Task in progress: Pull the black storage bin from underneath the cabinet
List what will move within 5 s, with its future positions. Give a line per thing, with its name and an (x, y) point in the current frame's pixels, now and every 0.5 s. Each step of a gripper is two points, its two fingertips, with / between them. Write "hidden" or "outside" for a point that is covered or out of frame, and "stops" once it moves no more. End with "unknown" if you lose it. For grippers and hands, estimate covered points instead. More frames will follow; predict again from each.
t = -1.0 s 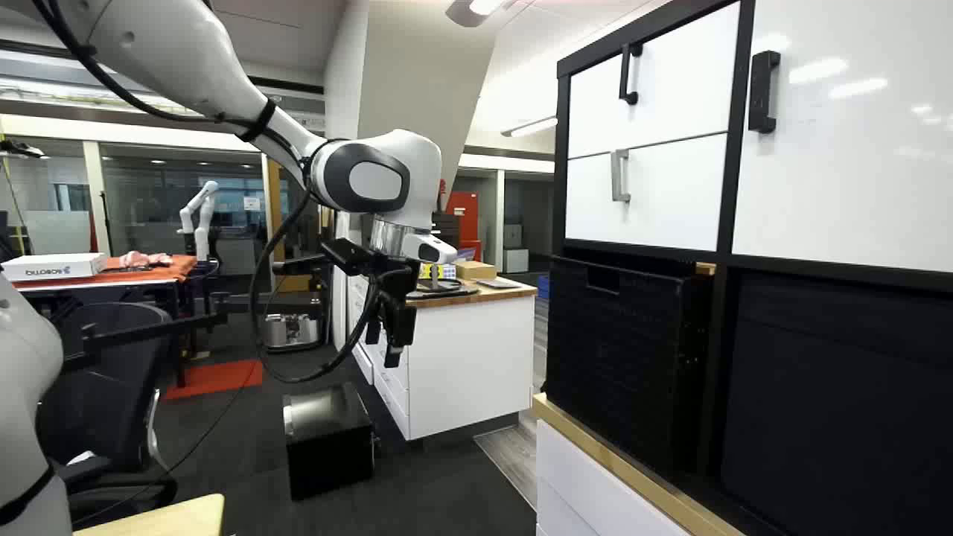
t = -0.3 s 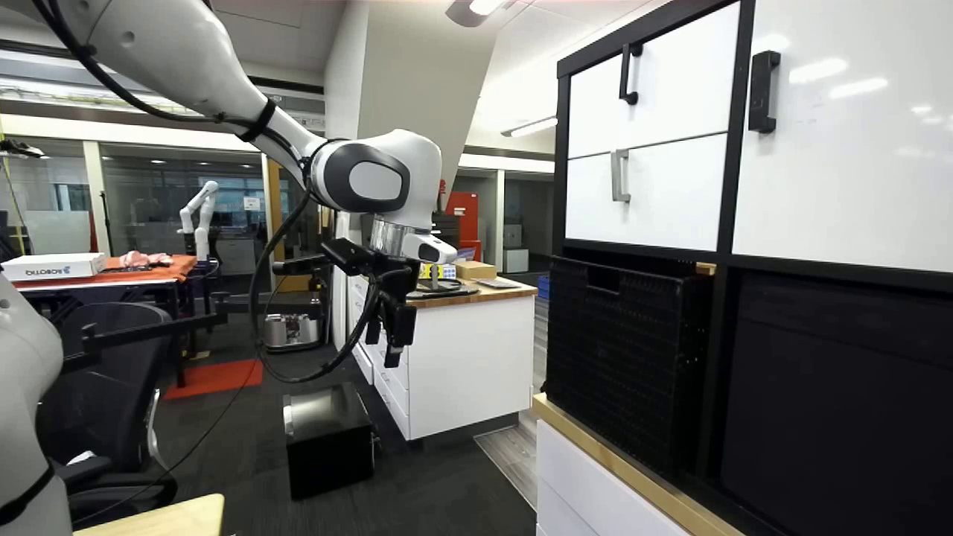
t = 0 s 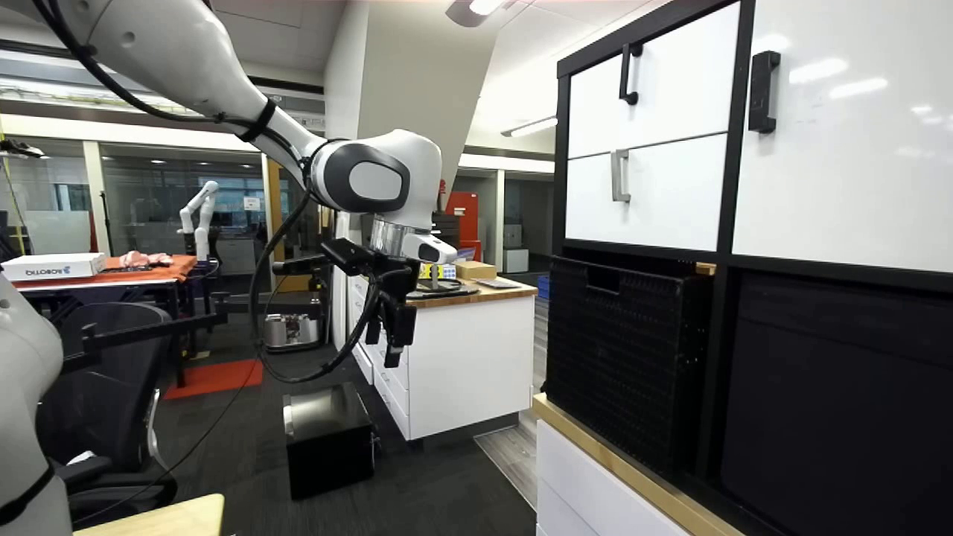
gripper: (392, 366)/(373, 345) (392, 366)/(373, 345) (417, 373)/(395, 352) (473, 366)/(442, 351) (518, 326)/(477, 321) (533, 298)/(489, 302) (533, 298)/(489, 302) (546, 274)/(502, 284) (561, 247)/(519, 266) (572, 242)/(535, 267) (580, 252)/(544, 277)

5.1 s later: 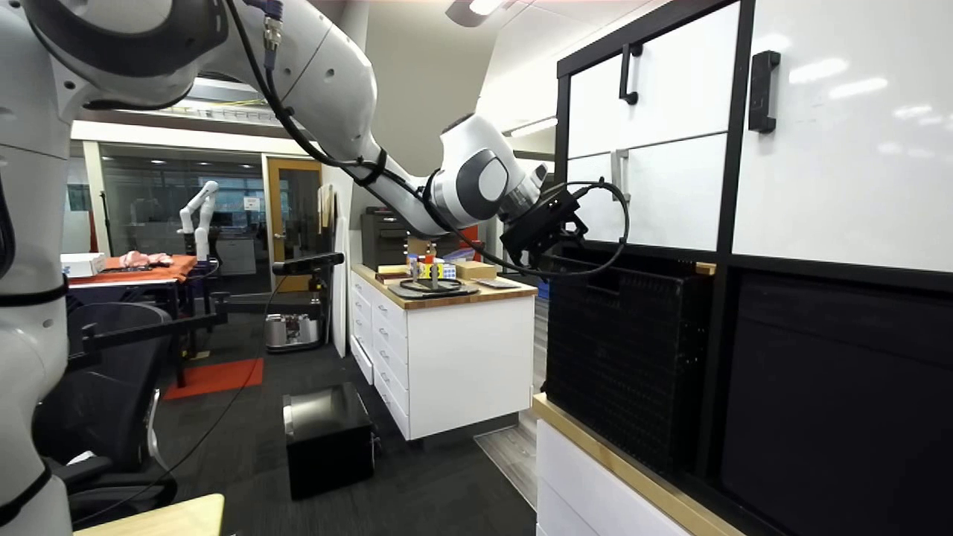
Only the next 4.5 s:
black woven storage bin: (640, 357) (640, 357) (640, 358) (640, 359) (631, 362) (619, 366) (613, 370) (608, 373) stops
gripper: (582, 255)/(547, 280) (587, 264)/(558, 284) (581, 268)/(569, 277) (571, 274)/(568, 277) (559, 273)/(556, 276) (537, 273)/(533, 275) (510, 280)/(504, 283) (514, 255)/(488, 269) (533, 243)/(490, 263) (569, 233)/(518, 250)

